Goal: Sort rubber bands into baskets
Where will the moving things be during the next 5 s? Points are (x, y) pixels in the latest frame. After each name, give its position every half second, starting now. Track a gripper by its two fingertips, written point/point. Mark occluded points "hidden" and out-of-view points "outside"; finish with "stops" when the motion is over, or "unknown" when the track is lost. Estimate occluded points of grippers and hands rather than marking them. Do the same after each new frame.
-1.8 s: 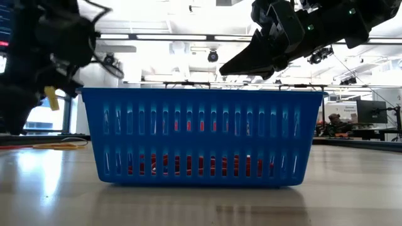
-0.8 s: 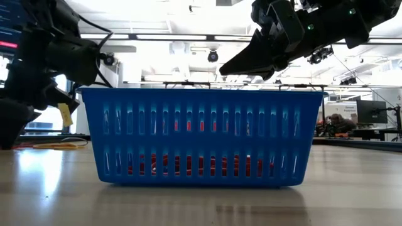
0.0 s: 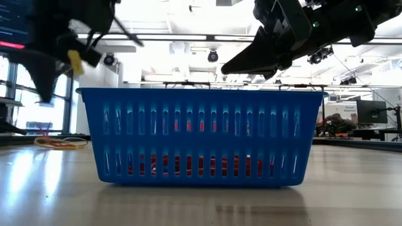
red cable: (50, 129) (68, 117) (72, 101) (92, 81) (125, 63) (162, 37) (192, 33) (192, 38) (198, 41) (210, 42) (224, 43)
yellow cable: (58, 144) (68, 141) (64, 144) (60, 148) stops
robot's left gripper: (46, 102)/(46, 102) (69, 84)/(69, 84) (68, 70)/(68, 70) (81, 57)/(81, 57) (138, 45)/(138, 45) outside (195, 4)/(195, 4) outside outside outside outside

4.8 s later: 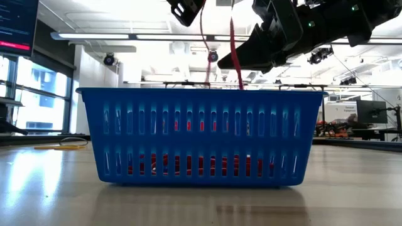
red cable: (222, 43) (229, 44) (224, 44) (231, 55) (231, 58) (223, 52) (222, 62) (219, 112) (209, 143) (206, 155) (204, 160)
robot's left gripper: outside outside outside (229, 15)/(229, 15) (227, 36)/(227, 36) outside (220, 27)/(220, 27) (197, 90)/(196, 90) (191, 87)/(183, 80) (180, 31)/(179, 30) outside
robot's right gripper: (219, 65)/(219, 65) (218, 64)/(218, 64) (218, 64)/(218, 64) (219, 63)/(219, 63) (228, 74)/(228, 74) (235, 75)/(235, 75) (235, 75)/(235, 75) (236, 77)/(236, 77) (235, 78)/(235, 78) (231, 71)/(231, 71) (239, 60)/(239, 60)

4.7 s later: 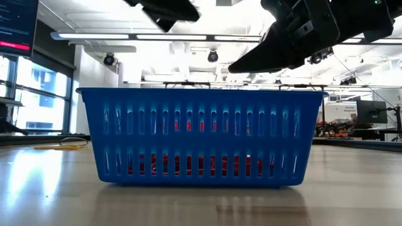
robot's left gripper: (196, 17)/(196, 16) (219, 2)/(219, 2) (188, 37)/(188, 37) (149, 88)/(149, 88) (130, 106)/(130, 106) (118, 124)/(123, 127) (121, 132)/(128, 135) (129, 136)/(136, 137) (132, 135)/(133, 135) (155, 102)/(155, 102) (179, 64)/(179, 64)
robot's right gripper: (230, 69)/(230, 69) (244, 61)/(244, 61) (247, 68)/(247, 68) (246, 76)/(246, 76) (245, 81)/(245, 81) (246, 82)/(245, 82) (246, 84)/(246, 84) (246, 84)/(246, 84) (247, 87)/(247, 88) (250, 92)/(250, 92) (251, 91)/(251, 91)

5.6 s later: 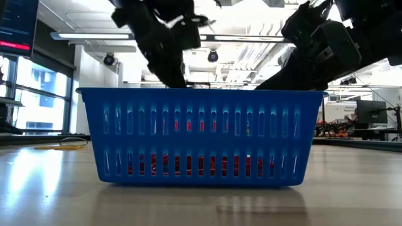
robot's left gripper: (189, 98)/(189, 98) (183, 120)/(182, 120) (181, 127)/(181, 127) (182, 126)/(179, 126) (194, 110)/(193, 110) (202, 68)/(202, 68) (187, 39)/(187, 39) (185, 34)/(185, 34) stops
robot's right gripper: (252, 94)/(252, 94) (253, 95)/(253, 95) (253, 95)/(253, 95) (253, 95)/(253, 95) (256, 96)/(256, 96) (273, 97)/(272, 98) outside/(386, 80) outside outside outside outside

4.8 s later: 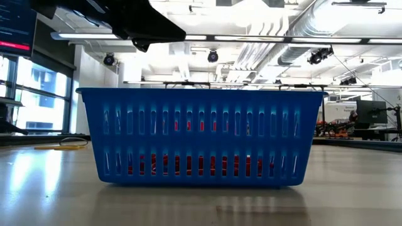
tan rubber band: hidden hidden hidden hidden hidden hidden hidden (233, 72) (212, 74) hidden hidden
robot's left gripper: (185, 35)/(185, 35) (183, 36)/(183, 35) (181, 38)/(181, 38) (178, 34)/(178, 34) (177, 34)/(177, 34) (174, 18)/(174, 18) (171, 19)/(171, 19) (181, 23)/(181, 23) (186, 30)/(186, 30) (184, 41)/(184, 41) (178, 53)/(178, 53)
robot's right gripper: outside outside outside outside outside outside (310, 56)/(310, 56) (231, 70)/(231, 70) (206, 79)/(206, 79) (197, 94)/(197, 94) (201, 116)/(201, 116)

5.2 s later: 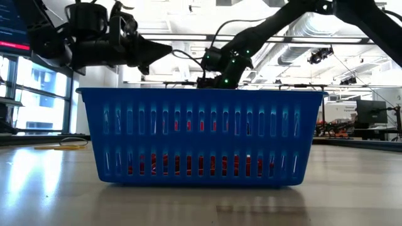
robot's left gripper: (173, 50)/(173, 50) (156, 62)/(156, 62) (125, 99)/(125, 99) (115, 86)/(115, 86) (88, 108)/(88, 107) (84, 128)/(82, 130) (78, 137)/(76, 139) (73, 142)/(73, 142) (97, 124)/(97, 124) (176, 97)/(176, 97) (193, 117)/(193, 117)
robot's right gripper: (207, 124)/(207, 124) (209, 123)/(212, 123) (195, 104)/(195, 104) (186, 89)/(186, 89) (204, 77)/(204, 77) (215, 83)/(215, 83) (215, 83)/(215, 83) (215, 83)/(215, 83) (218, 84)/(218, 84) (232, 72)/(232, 72) (255, 75)/(255, 75)

